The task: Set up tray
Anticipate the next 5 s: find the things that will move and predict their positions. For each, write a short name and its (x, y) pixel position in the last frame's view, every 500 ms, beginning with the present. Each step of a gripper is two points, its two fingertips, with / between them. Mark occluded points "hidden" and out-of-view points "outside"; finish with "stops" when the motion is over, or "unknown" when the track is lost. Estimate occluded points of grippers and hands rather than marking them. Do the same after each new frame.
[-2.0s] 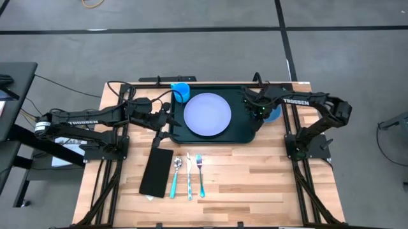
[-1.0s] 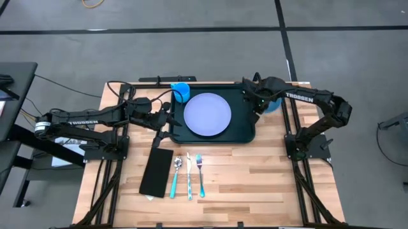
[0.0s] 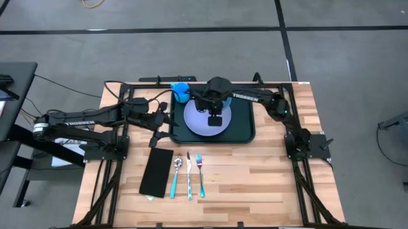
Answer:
blue bowl: (217, 99) (210, 102) (208, 105) (208, 107) stops
robot's left gripper: (179, 126)/(177, 135) (172, 126)/(171, 135) (173, 125)/(171, 134) (173, 125)/(171, 134) (173, 125)/(171, 134) (173, 125)/(171, 134) (173, 125)/(171, 134) (173, 127)/(171, 136) (184, 130)/(183, 138) (163, 172)/(162, 177) (158, 175)/(157, 183)
robot's right gripper: (215, 112)/(215, 112) (208, 115)/(208, 115) (208, 118)/(208, 118) (209, 122)/(209, 122) (210, 123)/(210, 123) (209, 125)/(208, 122) (209, 122)/(209, 118) (213, 120)/(213, 115) (220, 120)/(219, 114) stops

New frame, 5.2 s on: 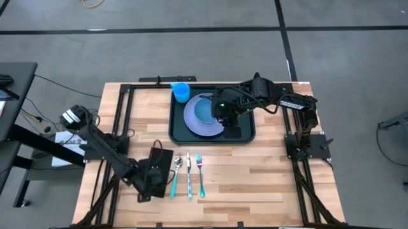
black folded napkin: (156, 172) (156, 172) (156, 172) (157, 172) (156, 171) (143, 166) (157, 169) (171, 153) (167, 142) (167, 134) (176, 137)
robot's left gripper: (153, 180)/(152, 188) (153, 181)/(153, 190) (154, 185)/(154, 194) (153, 190)/(152, 199) (152, 187)/(152, 191) (143, 176)/(143, 176) (155, 173)/(155, 173) (157, 147)/(157, 147) (148, 126)/(148, 126) (156, 127)/(156, 128) (162, 131)/(162, 132)
robot's right gripper: (221, 123)/(220, 116) (221, 123)/(220, 116) (221, 119)/(220, 113) (220, 119)/(220, 113) (220, 119)/(219, 113) (220, 119)/(219, 113) (221, 121)/(220, 115) (222, 134)/(219, 129) (220, 135)/(218, 130) (205, 143)/(203, 137) (194, 144)/(192, 138)

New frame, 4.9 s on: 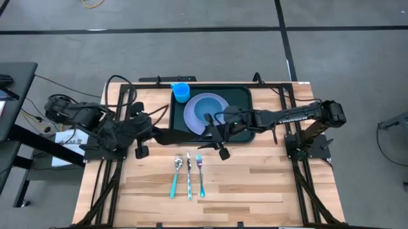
black folded napkin: (175, 136) (182, 140) (189, 139) (191, 138) (190, 139) (191, 140) (192, 141) (193, 140) (202, 134) (218, 127) (234, 119)
robot's left gripper: (160, 130)/(160, 131) (170, 134)/(170, 135) (177, 132)/(177, 132) (183, 135)/(183, 135) (183, 137)/(183, 137) (183, 138)/(183, 138) (185, 138)/(185, 139) (186, 141)/(185, 146) (181, 139)/(180, 148) (177, 128)/(176, 139) (179, 133)/(180, 142)
robot's right gripper: (197, 147)/(195, 141) (192, 142)/(190, 135) (191, 143)/(190, 136) (190, 136)/(189, 130) (190, 134)/(189, 128) (190, 137)/(189, 131) (189, 134)/(189, 134) (191, 136)/(191, 136) (200, 122)/(200, 122) (230, 92)/(230, 92) (236, 103)/(236, 103)

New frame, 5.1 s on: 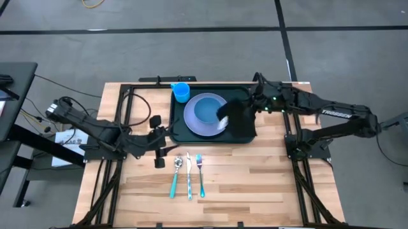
black folded napkin: (237, 118) (245, 117) (241, 128) (236, 138) (233, 142) (230, 136) (229, 155) (237, 146) (242, 132) (245, 122) (243, 117)
robot's left gripper: (179, 136)/(180, 145) (179, 147)/(179, 156) (178, 150)/(178, 160) stops
robot's right gripper: (237, 102)/(237, 102) (239, 107)/(239, 107) (233, 120)/(233, 120) (230, 136)/(230, 136) (231, 129)/(231, 129) (223, 129)/(223, 129) (224, 144)/(224, 144) (235, 128)/(235, 128) (242, 112)/(242, 112) (247, 103)/(247, 103) (241, 99)/(241, 99)

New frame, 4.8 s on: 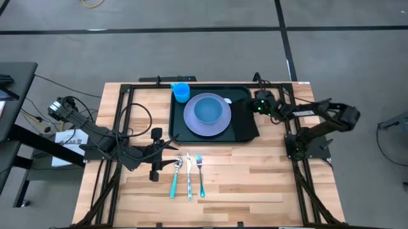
black folded napkin: (244, 120) (241, 113) stops
robot's left gripper: (179, 150)/(178, 160) (179, 150)/(178, 160) (178, 150)/(178, 160) (178, 150)/(178, 160) (178, 150)/(178, 160) (178, 151)/(178, 160) (179, 150)/(178, 160) (179, 150)/(178, 160) (183, 149)/(183, 158) (164, 137)/(166, 147) (141, 133)/(139, 142)
robot's right gripper: (243, 102)/(243, 102) (243, 94)/(243, 94) (244, 98)/(244, 98) (243, 97)/(244, 97) (242, 97)/(246, 97) (237, 95)/(243, 94) (242, 98)/(247, 97) (243, 101)/(247, 100) (235, 123)/(238, 120) (220, 156)/(221, 153) (201, 163)/(204, 160)

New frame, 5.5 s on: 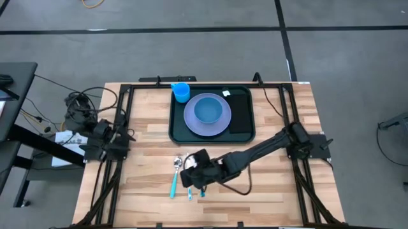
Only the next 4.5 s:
fork with teal handle: (200, 175) (200, 175) (200, 175) (200, 175) (200, 175) (200, 175) (201, 175) (202, 175) (208, 169) (217, 161)
robot's right gripper: (186, 172)/(191, 170) (193, 169)/(198, 168) (197, 169)/(202, 167) (195, 170)/(200, 168) (196, 171)/(201, 170) (198, 171)/(203, 169) (198, 174)/(202, 173) (201, 174)/(201, 174) (203, 172)/(203, 172) (214, 161)/(214, 161)

